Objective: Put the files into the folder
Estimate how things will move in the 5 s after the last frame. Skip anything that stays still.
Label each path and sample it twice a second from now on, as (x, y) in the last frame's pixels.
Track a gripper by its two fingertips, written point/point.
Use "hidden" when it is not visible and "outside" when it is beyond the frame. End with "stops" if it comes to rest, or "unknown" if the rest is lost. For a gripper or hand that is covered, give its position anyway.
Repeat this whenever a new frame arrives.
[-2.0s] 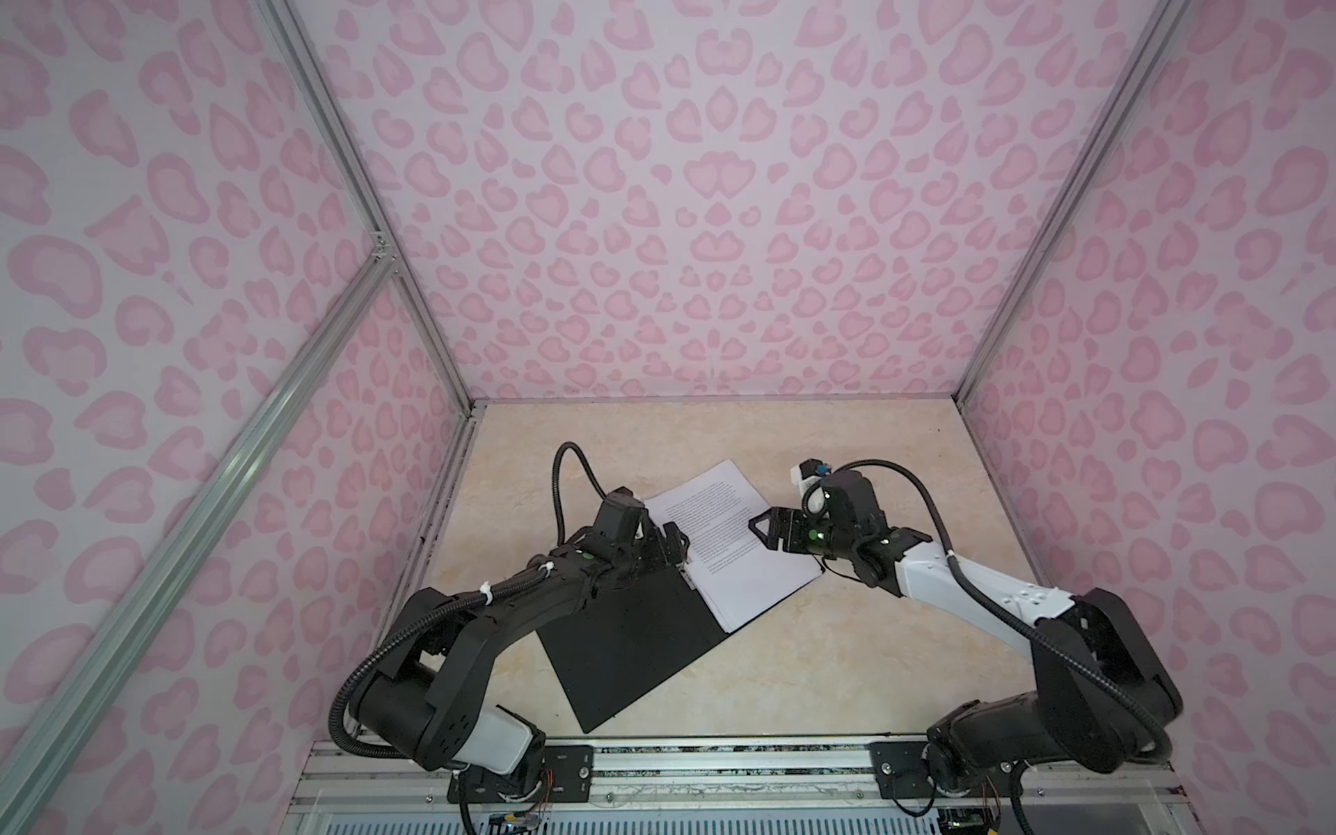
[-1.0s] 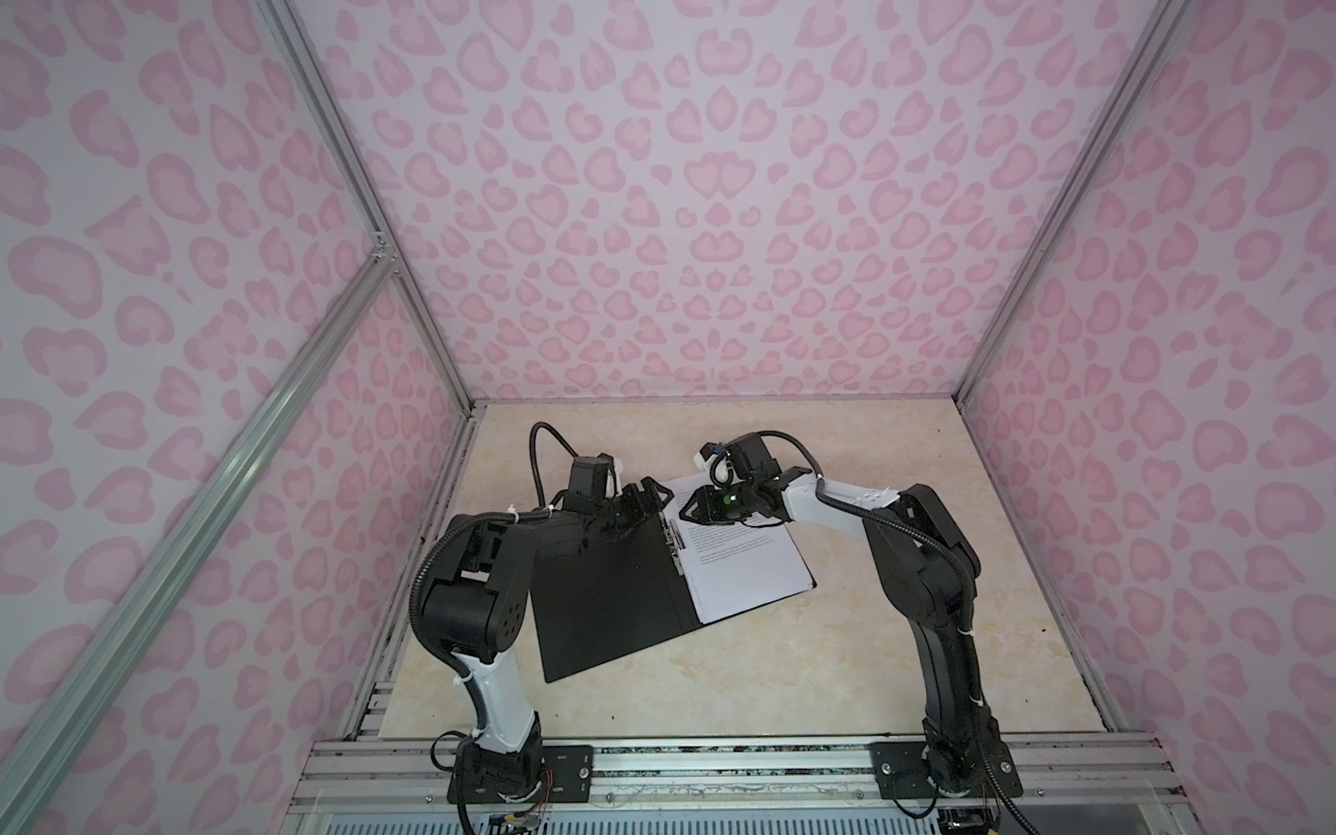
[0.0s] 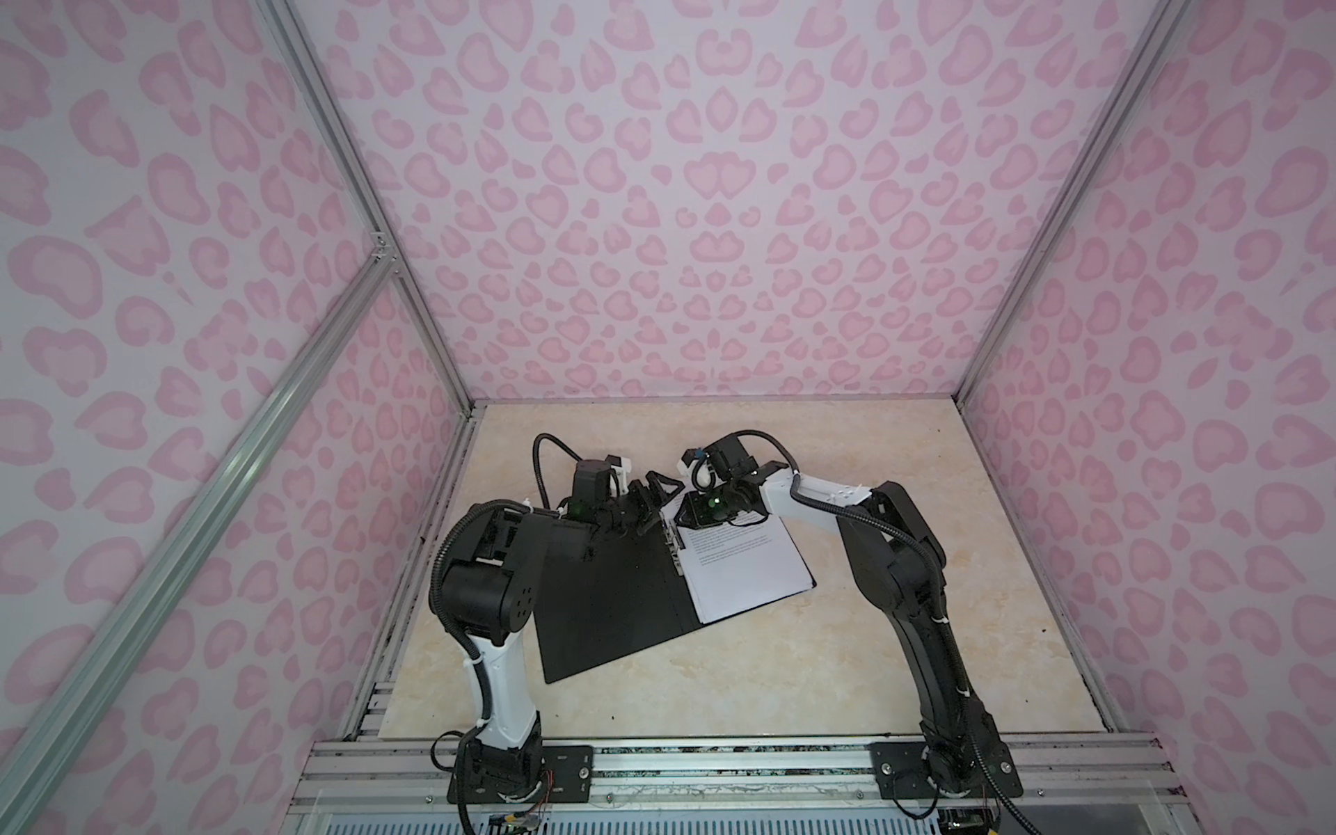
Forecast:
robot's left gripper: (663, 512)/(684, 486) (671, 508)/(690, 482) (679, 517)/(697, 493) (655, 514)/(672, 488) (640, 558)/(661, 533) (637, 566)/(659, 541) (639, 580)/(663, 556) (640, 581)/(665, 557) (616, 575)/(638, 551) stops
robot's right gripper: (674, 523)/(682, 521) (682, 521)/(691, 520) (695, 503)/(710, 502) (779, 498)/(805, 508) (759, 506)/(781, 517) (757, 504)/(785, 518) (762, 486)/(806, 495) (673, 524)/(695, 531) (654, 522)/(672, 531) (658, 537)/(671, 545) (665, 539)/(675, 547)

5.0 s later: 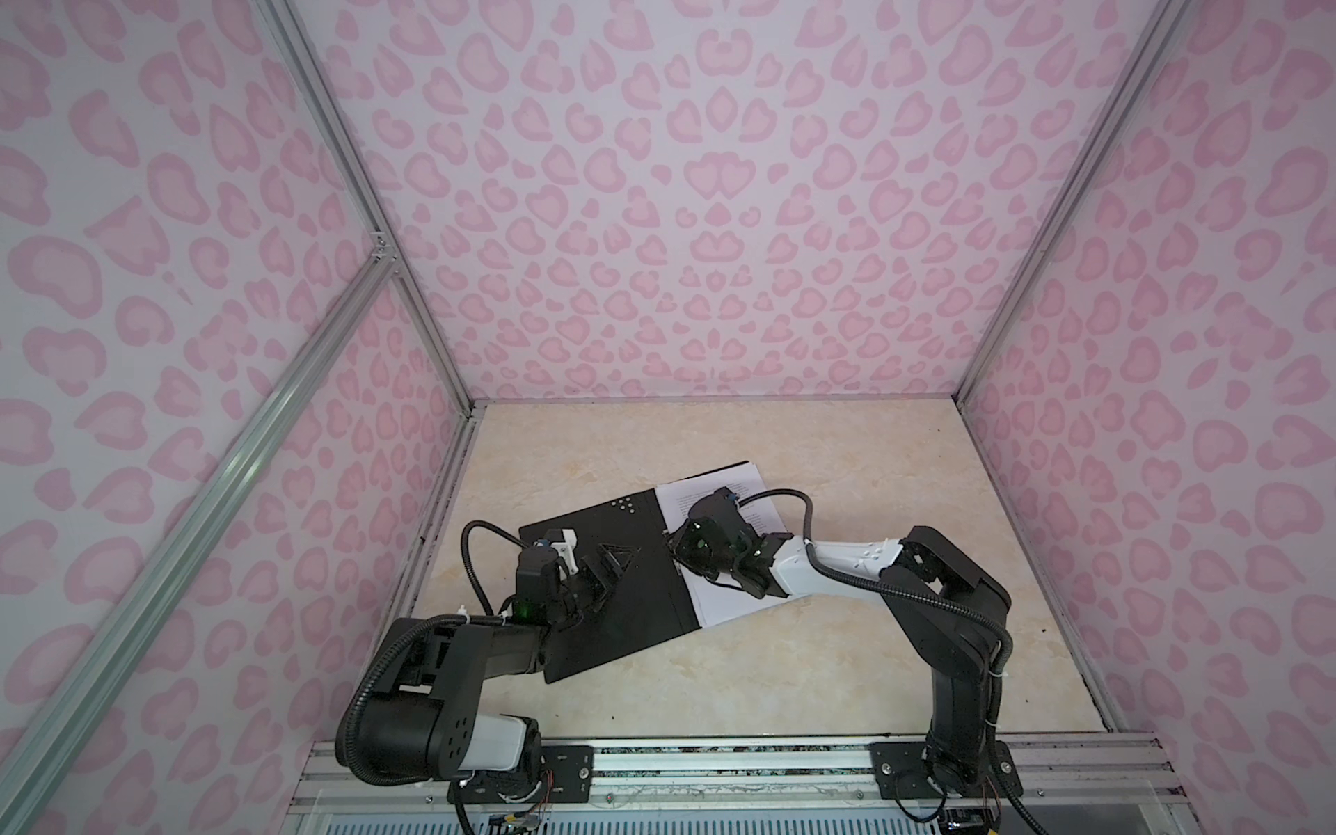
robot's left gripper: (615, 581)/(636, 553) (617, 580)/(637, 552) (618, 580)/(639, 551) (621, 577)/(640, 549) (618, 576)/(638, 547) (616, 574)/(636, 545) (614, 573)/(634, 544) (610, 570)/(631, 541) (609, 568)/(631, 540) (618, 569)/(641, 543) (560, 579)/(596, 552)
robot's right gripper: (665, 539)/(675, 547) (664, 534)/(672, 540) (669, 537)/(672, 540) (670, 541)/(671, 542) (681, 545)/(682, 545) (687, 552)/(688, 553) (690, 562)/(691, 563) (682, 565)/(684, 565) (674, 572)/(675, 572) (662, 559)/(693, 570) (749, 535)/(797, 536)

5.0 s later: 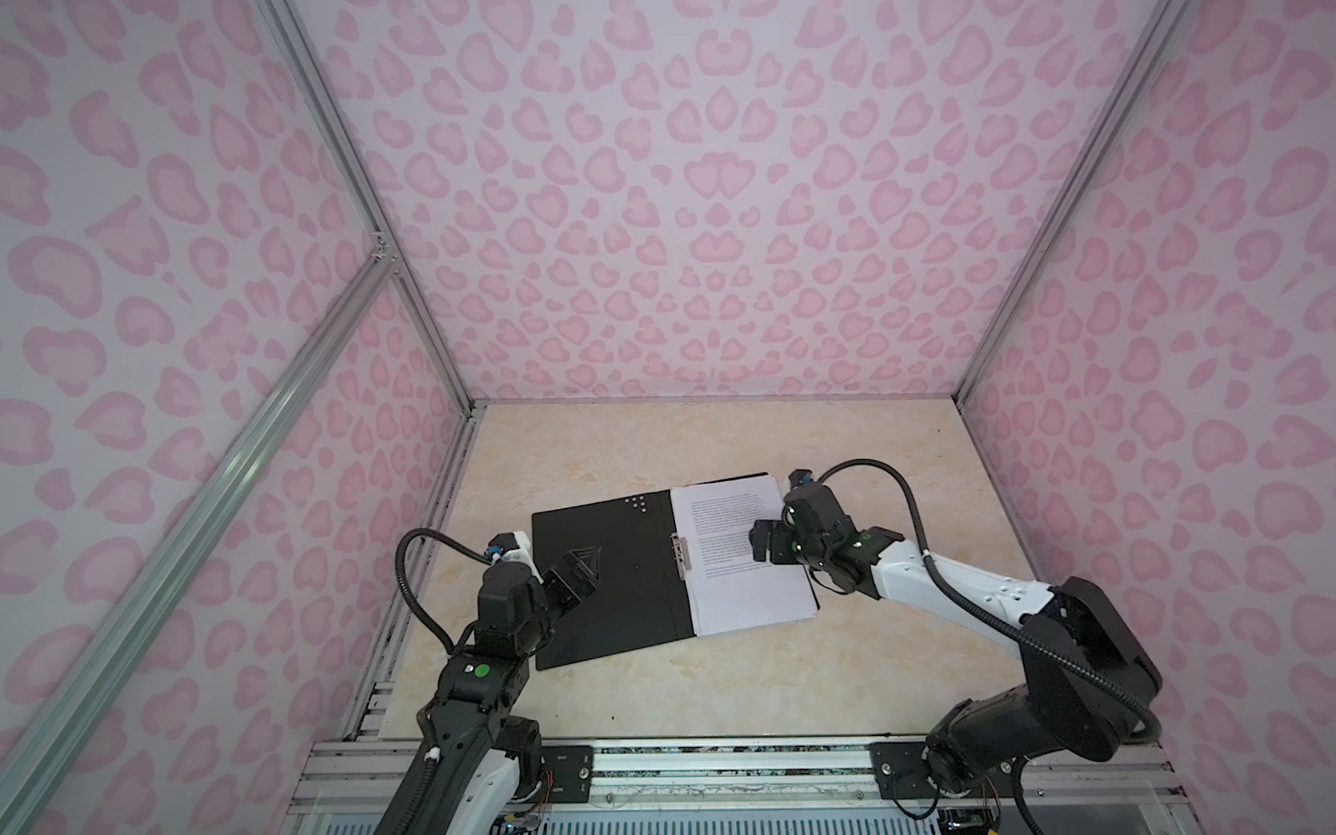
blue folder with black interior: (666, 566) (666, 565) (676, 560) (691, 541) (664, 539) stops
white printed paper sheets: (741, 553) (742, 553) (752, 550) (762, 537) (732, 543) stops
robot's left gripper: (560, 579)/(596, 552) (528, 635)/(567, 596) (546, 614)/(580, 576) (573, 557)/(596, 523) (611, 532)/(644, 506) (577, 598)/(612, 566) (586, 634)/(615, 599) (593, 629)/(617, 593) (595, 624)/(617, 587) (594, 625)/(615, 588) (613, 627)/(634, 591)
robot's right gripper: (749, 535)/(797, 536) (797, 560)/(839, 568) (775, 542)/(809, 549) (783, 536)/(817, 543) (780, 547)/(812, 556) (714, 547)/(743, 543) (648, 522)/(671, 521) (649, 525)/(666, 524) (654, 520)/(663, 520) (656, 521)/(662, 521) (665, 515)/(667, 515)

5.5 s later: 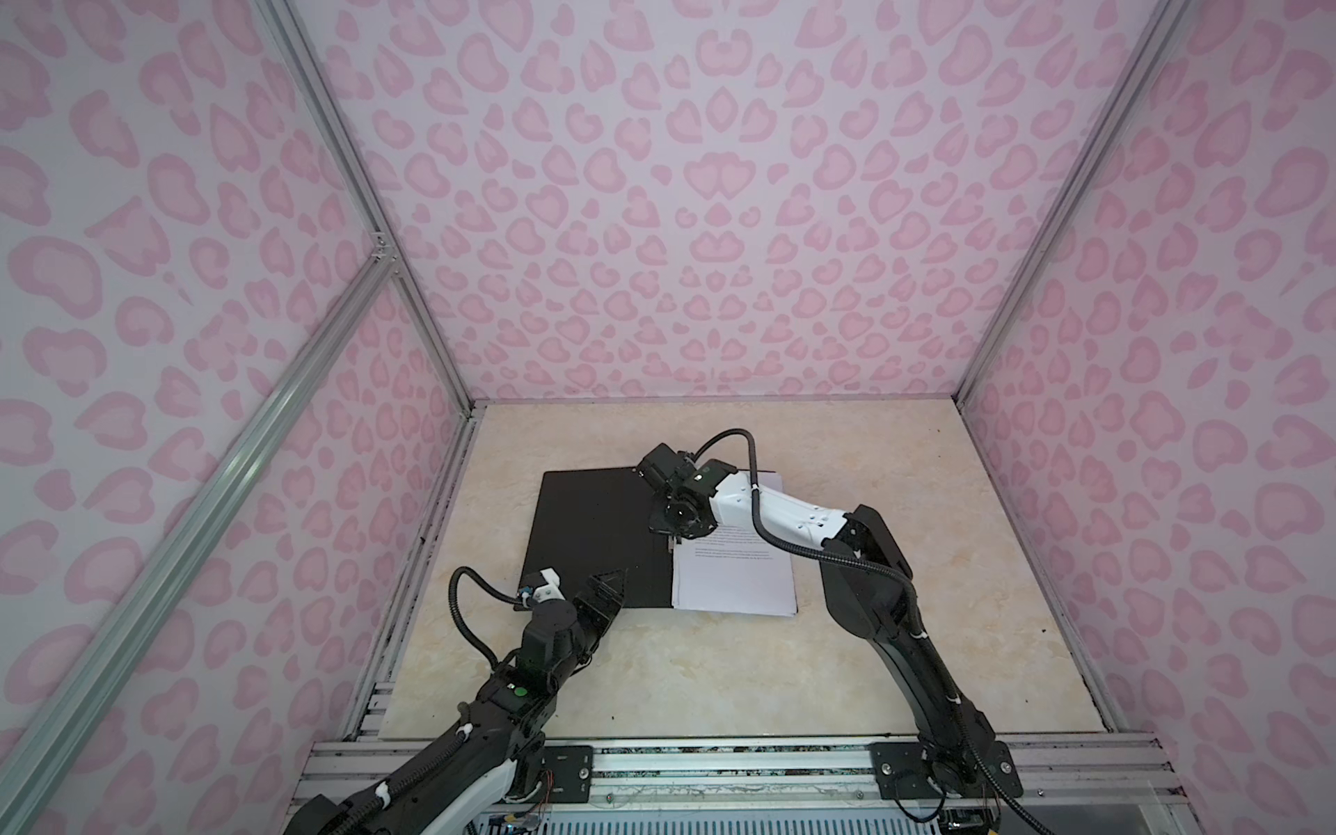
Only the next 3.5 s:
blue folder with black interior: (660, 541) (668, 534) (690, 538) (708, 537) (724, 540) stops
robot's left gripper: (602, 605)/(622, 571) (577, 554)/(600, 533) (619, 537)/(646, 528) (680, 523)/(716, 520) (780, 536)/(820, 534) (588, 502)/(642, 494) (473, 553)/(525, 528) (493, 526)/(544, 511)
robot's right gripper: (669, 523)/(671, 523) (670, 531)/(672, 531) (647, 524)/(681, 532) (715, 469)/(755, 488) (844, 484)/(891, 502) (889, 513)/(940, 530) (898, 521)/(953, 534) (889, 503)/(943, 512)

